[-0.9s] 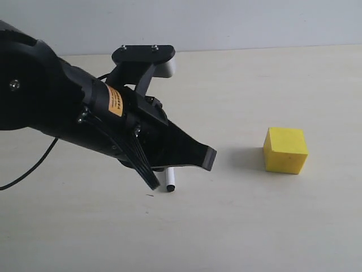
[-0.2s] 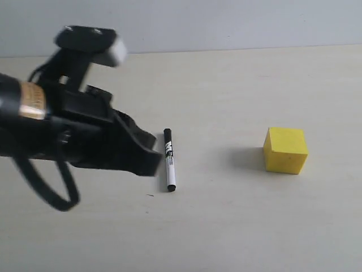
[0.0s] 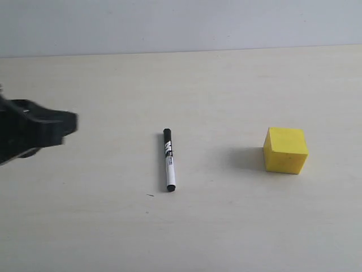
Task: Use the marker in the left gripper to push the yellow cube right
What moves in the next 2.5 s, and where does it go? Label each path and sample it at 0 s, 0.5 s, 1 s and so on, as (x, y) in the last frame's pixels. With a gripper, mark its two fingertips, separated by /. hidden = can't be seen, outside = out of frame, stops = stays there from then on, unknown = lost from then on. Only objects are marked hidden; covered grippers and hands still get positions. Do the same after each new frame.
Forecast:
robot's left gripper: (77, 124)/(77, 124) outside outside outside stops

